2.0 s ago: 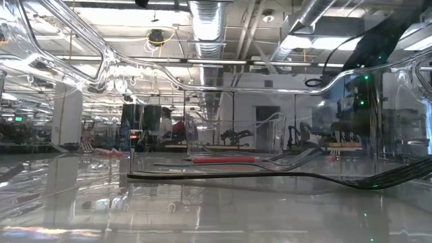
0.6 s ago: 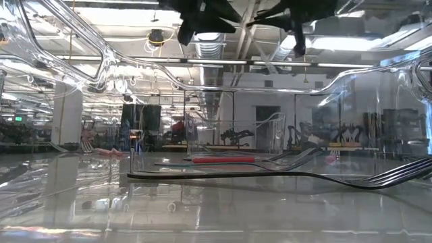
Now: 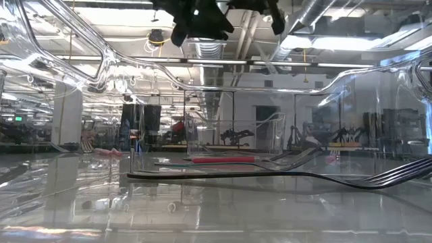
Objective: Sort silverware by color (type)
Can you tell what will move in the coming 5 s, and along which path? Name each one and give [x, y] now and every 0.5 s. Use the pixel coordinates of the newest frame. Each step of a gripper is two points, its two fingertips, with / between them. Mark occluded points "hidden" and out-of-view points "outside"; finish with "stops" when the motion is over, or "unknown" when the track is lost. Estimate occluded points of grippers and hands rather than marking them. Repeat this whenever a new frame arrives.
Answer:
silver metal fork: [228, 8] [226, 12] [213, 4] [210, 1] [213, 1] [217, 1] [230, 2] hidden hidden hidden hidden
robot's left gripper: [228, 37]/[233, 31] [221, 36]/[221, 36] [202, 26]/[202, 26] [200, 14]/[200, 14] [200, 16]/[200, 16] [198, 15]/[198, 11] [169, 24]/[169, 13] [178, 26]/[177, 16] [184, 6]/outside outside outside
robot's right gripper: [228, 4]/[228, 5] [226, 14]/[227, 16] outside/[246, 16] outside outside outside outside outside outside outside outside

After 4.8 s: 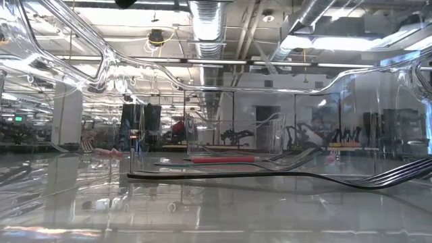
silver metal fork: hidden hidden [305, 91] [334, 110] [315, 146] [250, 206] stops
robot's left gripper: outside outside outside outside [166, 1]/outside [150, 24]/[151, 12] [181, 84]/[180, 74] [258, 129]/[261, 125] [253, 184]/[256, 186] [256, 103]/[256, 103] [189, 17]/[189, 17]
robot's right gripper: outside outside outside/[346, 1] outside outside outside outside outside outside/[356, 2] outside/[345, 5] outside/[316, 9]

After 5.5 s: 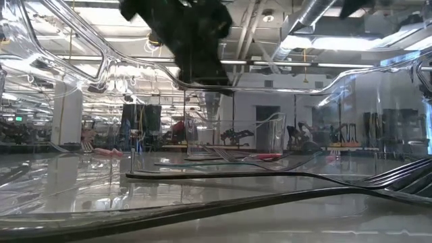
red-handled fork: [251, 155] [251, 155] [251, 155] [251, 155] [251, 155] [254, 155] [259, 155] [254, 91] hidden hidden hidden
robot's left gripper: [236, 90]/[236, 90] [265, 94]/[273, 84] [269, 130]/[286, 124] [243, 151]/[261, 149] [235, 161]/[245, 161] [240, 161]/[248, 161] [240, 182]/[243, 183] [253, 98]/[253, 98] outside outside outside
robot's right gripper: [348, 1]/[343, 18] outside outside/[406, 4] outside/[403, 7] outside/[401, 7] outside/[401, 7] outside/[401, 6] outside/[390, 11] outside/[345, 8] outside outside/[284, 4]

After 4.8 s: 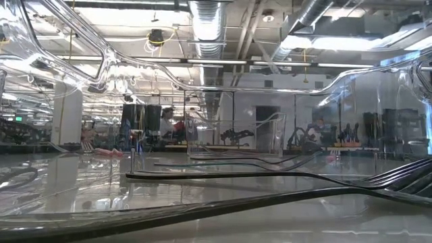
robot's right gripper: outside outside/[284, 3] outside/[312, 12] [351, 44]/[353, 57] outside outside outside outside outside outside outside

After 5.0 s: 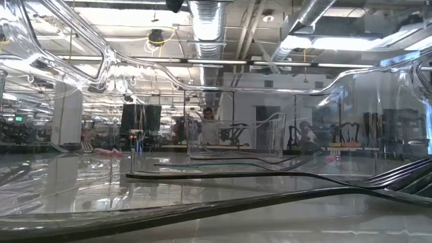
red-handled fork: hidden hidden hidden hidden [416, 16] hidden hidden hidden hidden [169, 3] hidden
robot's left gripper: outside outside outside [221, 4]/outside [252, 6]/outside outside outside outside outside outside outside

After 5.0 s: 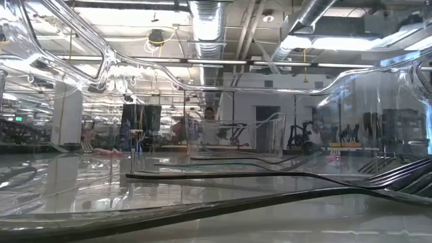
robot's left gripper: outside outside outside outside outside outside outside [235, 40]/[240, 31] [204, 30]/[208, 19] [202, 29]/[201, 14] [200, 14]/outside
robot's right gripper: outside outside outside outside outside outside outside/[346, 16] [364, 91]/[367, 100] [419, 88]/[387, 105] outside/[396, 148] [422, 187]/[404, 180]

